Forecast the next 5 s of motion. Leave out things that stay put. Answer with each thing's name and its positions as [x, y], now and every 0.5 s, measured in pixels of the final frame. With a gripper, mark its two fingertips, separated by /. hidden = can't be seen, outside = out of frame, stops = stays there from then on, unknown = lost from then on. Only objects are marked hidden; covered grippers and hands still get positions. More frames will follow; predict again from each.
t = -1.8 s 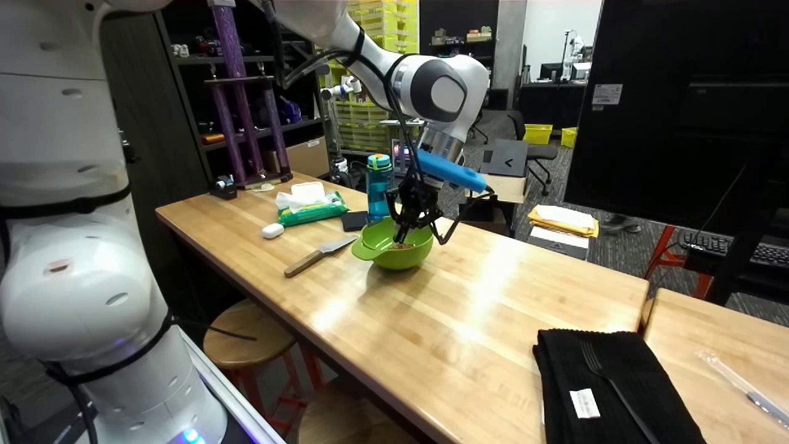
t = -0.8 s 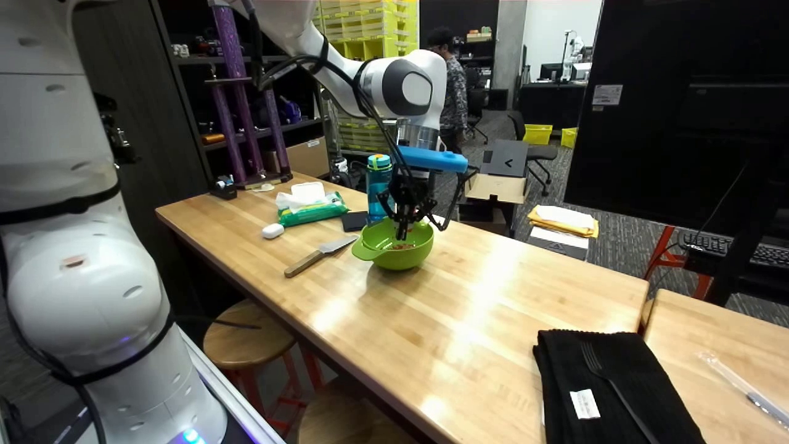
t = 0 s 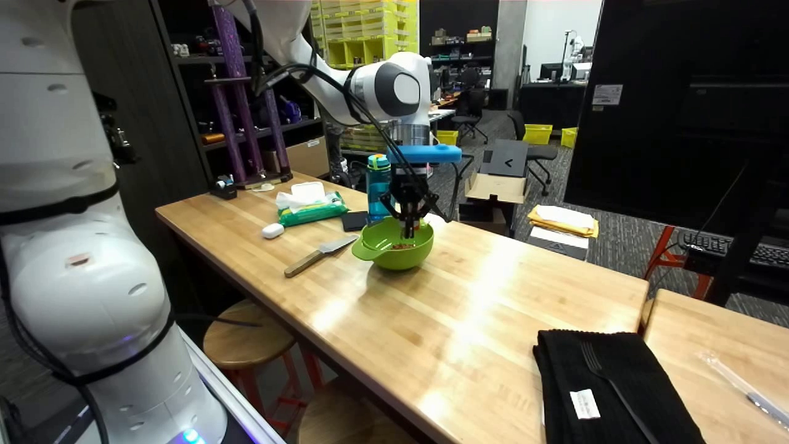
red measuring cup with metal handle: [412, 226] [412, 224] [413, 223] [413, 221] [411, 216] [408, 212] [407, 210] [413, 206] [425, 204] [435, 213] [442, 231]
gripper: [410, 238]/[408, 238] [413, 239]/[412, 239] [412, 237]/[411, 237] [414, 233]/[412, 233] [412, 230]/[411, 231] [411, 227]/[410, 228] [408, 229]/[407, 230] [409, 230]/[407, 230] [414, 232]/[412, 232] [415, 237]/[413, 237] [421, 259]/[419, 258]

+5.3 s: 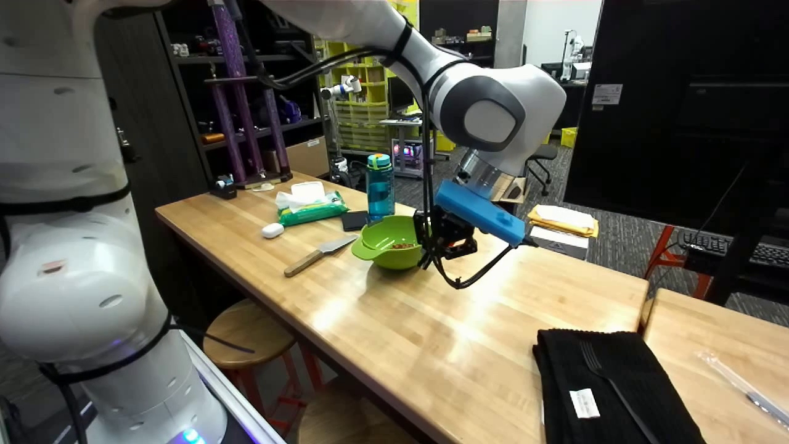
red measuring cup with metal handle: [445, 241] [451, 259] [450, 272] [449, 284] [448, 296] stops
gripper: [423, 267]/[421, 266] [428, 279]/[427, 278] [433, 295]/[432, 294] [435, 304]/[429, 297] [440, 304]/[423, 284] [439, 282]/[412, 253] [424, 252]/[390, 227] [409, 241]/[369, 220] [391, 238]/[346, 222] [358, 236]/[312, 223] [331, 236]/[289, 224]

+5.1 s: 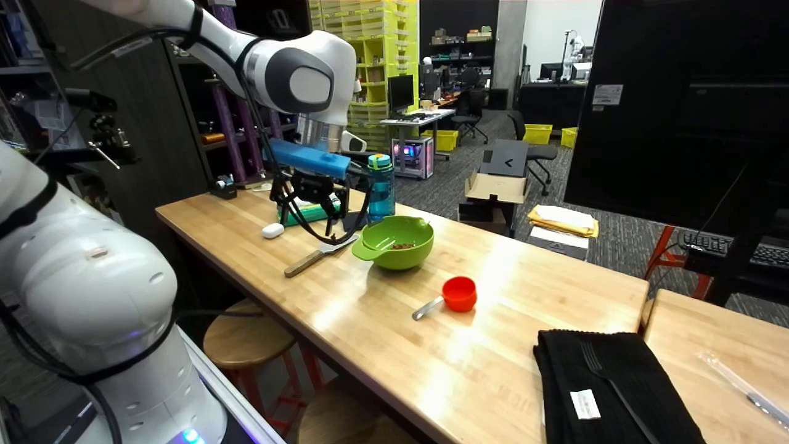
knife with wooden handle: [319, 255] [319, 255] [319, 255] [319, 255] [319, 255] [319, 255] [317, 255] [317, 255] [317, 255] [316, 253] [315, 231]
gripper: [327, 235]/[287, 224] [321, 238]/[285, 230] [322, 252]/[290, 245] [317, 261]/[289, 253] [315, 264]/[289, 256] [314, 268]/[292, 261] [309, 267]/[301, 264] [308, 266]/[301, 264] [308, 266]/[301, 264] [308, 268]/[299, 265] [309, 243]/[299, 242]

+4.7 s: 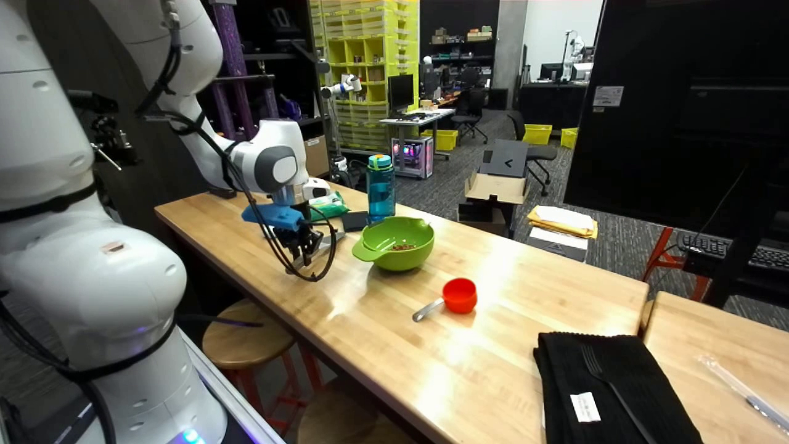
knife with wooden handle: [316, 252] [315, 223] [328, 222] [344, 227] [350, 230] [368, 238] [385, 241] [401, 244] stops
gripper: [308, 264]/[299, 262] [309, 235]/[299, 234] [324, 233]/[314, 232] [341, 236]/[331, 233] [346, 241]/[335, 239] [364, 252]/[352, 249] [385, 257]/[372, 255] [407, 263]/[394, 262] [407, 262]/[395, 261] [405, 260]/[390, 259] [417, 250]/[384, 248]

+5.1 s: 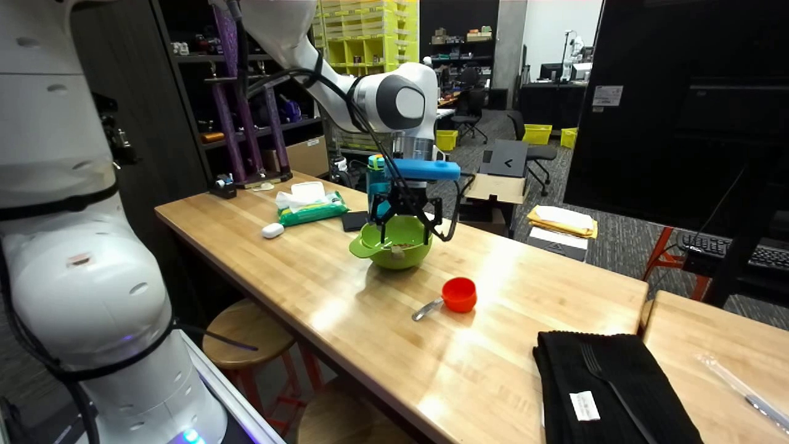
gripper: [424, 245]/[385, 243] [445, 236]/[402, 234] [461, 239]/[416, 236] [484, 241]/[435, 238] [506, 240]/[454, 237] [521, 239]/[467, 238] [551, 246]/[493, 245] [576, 263]/[517, 261] [609, 292]/[546, 288] [632, 327]/[566, 321] [634, 359]/[568, 351]

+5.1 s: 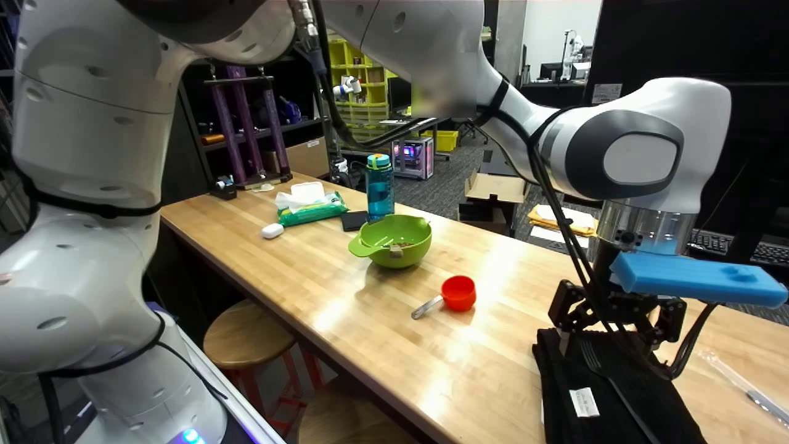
gripper: [634, 363]/[569, 354] [642, 377]/[577, 369] [639, 389]/[576, 381] [634, 398]/[572, 389] [630, 401]/[576, 393] [631, 397]/[584, 391] [625, 394]/[593, 390] [619, 396]/[602, 394] [618, 396]/[612, 395] [617, 395]/[611, 394] [614, 370]/[608, 370]

